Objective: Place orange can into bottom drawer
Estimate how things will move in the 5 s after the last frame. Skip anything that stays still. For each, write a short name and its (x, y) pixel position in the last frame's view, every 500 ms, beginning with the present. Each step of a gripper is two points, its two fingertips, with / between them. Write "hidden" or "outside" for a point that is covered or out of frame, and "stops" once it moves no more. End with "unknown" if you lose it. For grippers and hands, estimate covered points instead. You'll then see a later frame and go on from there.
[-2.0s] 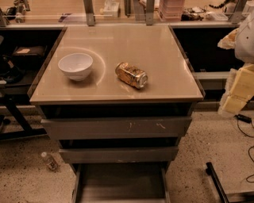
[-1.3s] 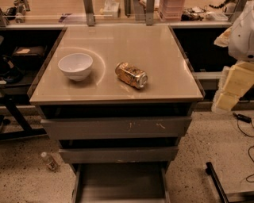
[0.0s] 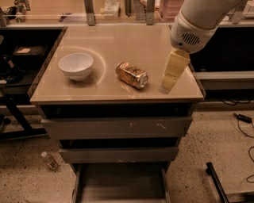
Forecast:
orange can: (131, 75) (131, 75) (131, 75) (131, 75) (131, 75) (131, 75) (131, 75) (134, 76) (136, 77) (140, 82) (147, 97)
robot gripper with yellow fingers: (164, 91)/(168, 71) (143, 87)/(149, 68) (127, 86)/(133, 68) (127, 85)/(134, 68) (123, 83)/(133, 67) (122, 84)/(132, 68) (124, 87)/(133, 71) (128, 87)/(136, 72) (133, 87)/(139, 73) (138, 92)/(143, 79) (145, 108)/(150, 94)

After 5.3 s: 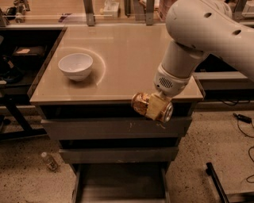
orange can: (152, 107) (151, 114) (147, 134) (141, 159) (140, 171) (140, 178) (139, 186) (137, 188) (132, 193) (129, 196) (125, 197)
robot gripper with yellow fingers: (150, 119)/(154, 104) (149, 125)/(154, 111) (144, 144)/(150, 131) (139, 168)/(144, 156) (137, 180)/(142, 168) (137, 186)/(142, 175) (135, 194)/(140, 184) (132, 196)/(138, 185) (127, 201)/(133, 191) (125, 201)/(131, 194) (121, 201)/(127, 194)

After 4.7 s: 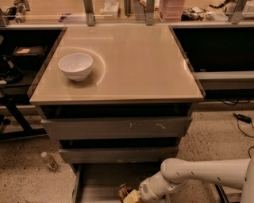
orange can: (129, 197) (125, 196) (122, 193) (120, 194) (119, 193) (118, 192) (119, 191) (120, 192) stops
robot gripper with yellow fingers: (124, 201)/(130, 195) (120, 201)/(126, 193) (117, 198)/(122, 191) (115, 198)/(120, 191) (114, 196)/(119, 190) (113, 195)/(118, 188) (113, 193)/(118, 186) stops

